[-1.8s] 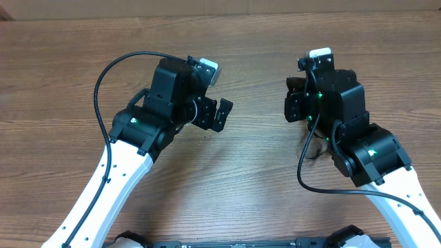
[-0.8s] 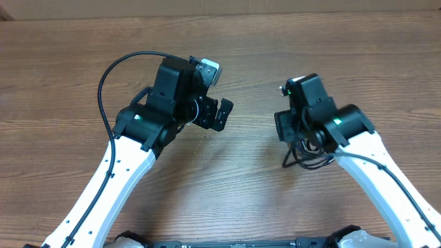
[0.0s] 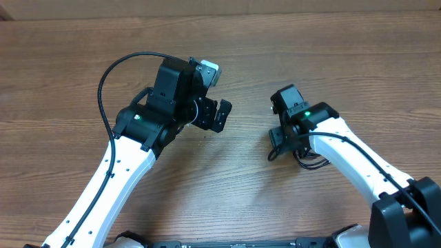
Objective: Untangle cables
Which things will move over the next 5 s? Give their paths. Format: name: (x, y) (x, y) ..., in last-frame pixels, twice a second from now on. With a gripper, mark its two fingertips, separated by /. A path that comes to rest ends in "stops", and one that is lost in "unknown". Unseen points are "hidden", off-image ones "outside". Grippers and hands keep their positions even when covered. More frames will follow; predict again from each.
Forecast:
tangled black cable bundle: (314, 142) (314, 142) (314, 142) (309, 148) (280, 139) (247, 127) (243, 127) (245, 122) (247, 119) (247, 120) (239, 115)
robot's left gripper: (196, 94)/(229, 107) (196, 94)/(229, 107) (196, 93)/(229, 107) (196, 94)/(229, 108) (196, 94)/(229, 108) (201, 95)/(232, 112) (213, 104)/(237, 131) (208, 98)/(228, 126) (217, 107)/(220, 113) (219, 110)/(219, 110) (206, 93)/(206, 94)
robot's right gripper: (279, 146)/(299, 140) (284, 150)/(301, 146) (289, 146)/(301, 145) (295, 149)/(295, 149) (271, 132)/(271, 132) (249, 120)/(249, 120) (247, 121)/(247, 121) (259, 112)/(259, 112) stops

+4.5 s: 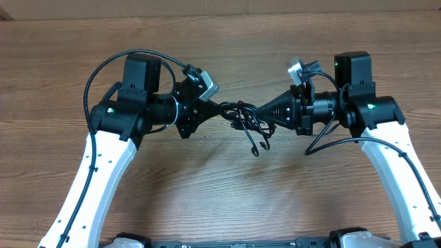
tangled black cable bundle: (247, 120) (239, 115) (198, 119) (163, 128) (164, 133) stops
robot's left gripper: (219, 110)/(219, 110) (206, 93)/(206, 94) (171, 94)/(171, 94) (188, 92)/(189, 92) (146, 108)/(175, 105) (111, 113)/(146, 98) (106, 114)/(141, 98) (106, 113)/(141, 98) (107, 113)/(141, 98) (112, 114)/(146, 99) (112, 113)/(146, 99)
robot's right gripper: (257, 114)/(257, 114) (258, 116)/(258, 116) (258, 116)/(258, 116) (258, 120)/(259, 113) (260, 130)/(277, 119) (220, 138)/(242, 129) (182, 146)/(206, 138) (181, 138)/(203, 135) (174, 147)/(192, 143) (175, 142)/(190, 139) (182, 142)/(183, 142)

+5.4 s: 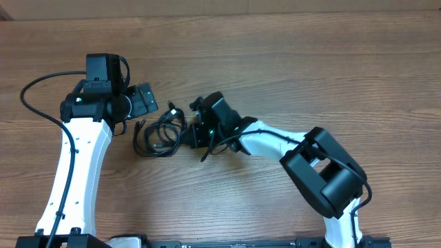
tangled black cable bundle: (161, 133) (193, 113) (208, 108) (212, 116) (214, 116) (214, 110) (213, 107) (212, 110) (212, 112) (215, 113) (219, 101)
robot's left gripper: (115, 113)/(149, 100) (169, 99)/(194, 108) (193, 103)/(211, 121) (191, 105)/(208, 120) (193, 108)/(209, 123) (202, 112)/(214, 124) (211, 118)/(211, 118) (209, 114)/(209, 114) (212, 112)/(212, 112) (217, 113)/(217, 113) (217, 112)/(217, 112)
robot's right gripper: (184, 139)/(184, 139) (207, 111)/(207, 111) (218, 103)/(218, 103) (219, 103)/(219, 103) (217, 101)/(217, 101) (215, 100)/(215, 100) (214, 101)/(214, 101) (215, 105)/(223, 106) (212, 102)/(235, 103) (213, 100)/(236, 101) (225, 100)/(226, 100)

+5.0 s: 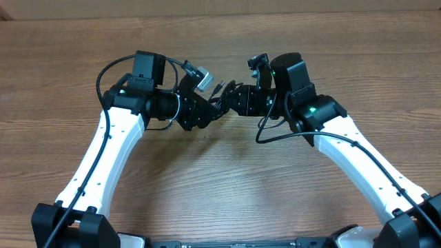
tangled black cable bundle: (219, 101) (217, 102) (204, 105) (198, 110) (216, 117) (222, 114) (220, 110) (217, 106) (216, 90) (229, 81) (235, 76)
robot's left gripper: (217, 112)/(217, 112) (214, 111)/(215, 111) (191, 106)/(192, 106) (198, 107)/(198, 107) (209, 118)/(209, 118) (214, 114)/(214, 114) (214, 110)/(215, 111) (208, 104)/(208, 104) (211, 82)/(211, 82) (223, 83)/(223, 83) (238, 80)/(238, 80)
robot's right gripper: (225, 100)/(226, 100) (227, 102)/(227, 102) (225, 104)/(225, 104) (220, 105)/(231, 106) (235, 97)/(248, 100) (234, 99)/(244, 103) (234, 100)/(244, 105) (232, 98)/(245, 104) (232, 98)/(243, 110) (231, 88)/(237, 102) (232, 89)/(237, 100)

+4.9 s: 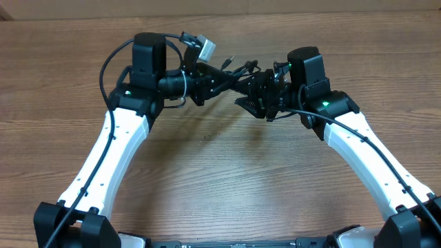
tangled black cable bundle: (234, 76) (238, 76) (234, 83) (235, 87) (233, 88) (225, 91) (201, 90) (200, 82) (218, 73) (233, 75) (242, 76)
robot's left gripper: (233, 78)/(234, 78) (242, 81)/(242, 81) (246, 70)/(246, 70) (245, 69)/(245, 69) (215, 77)/(215, 77) (204, 97)/(204, 97) (188, 97)/(189, 97) (213, 75)/(213, 75) (215, 62)/(215, 62) (235, 69)/(235, 69) (251, 67)/(251, 67)
robot's right gripper: (232, 89)/(236, 101) (234, 85)/(239, 96) (236, 84)/(238, 89) (239, 92)/(239, 92) (243, 87)/(243, 87) (247, 72)/(247, 72) (257, 65)/(257, 72) (255, 73)/(258, 94) (237, 93)/(245, 108) (234, 84)/(241, 98) (238, 84)/(243, 94)

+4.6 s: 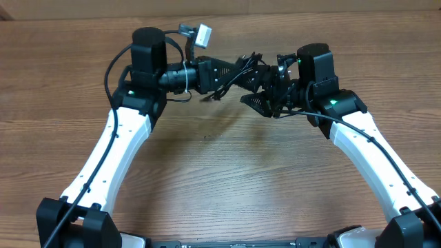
tangled black cable bundle: (236, 76) (243, 76) (250, 77) (252, 71) (254, 68) (255, 65) (253, 65) (240, 78) (228, 89) (226, 92) (231, 89)
robot's left gripper: (240, 69)/(240, 69) (251, 67)/(251, 67) (250, 68)/(250, 68) (241, 71)/(241, 71) (243, 76)/(243, 76) (243, 78)/(243, 78) (238, 74)/(238, 74) (202, 66)/(202, 66) (188, 77)/(188, 77) (189, 90)/(190, 90) (202, 97)/(202, 97)
robot's right gripper: (234, 83)/(242, 98) (240, 88)/(243, 94) (243, 93)/(243, 93) (245, 88)/(247, 92) (246, 82)/(249, 85) (251, 71)/(252, 72) (253, 79)/(253, 79) (250, 98)/(250, 98) (241, 102)/(241, 102) (232, 85)/(232, 85) (228, 72)/(228, 72)

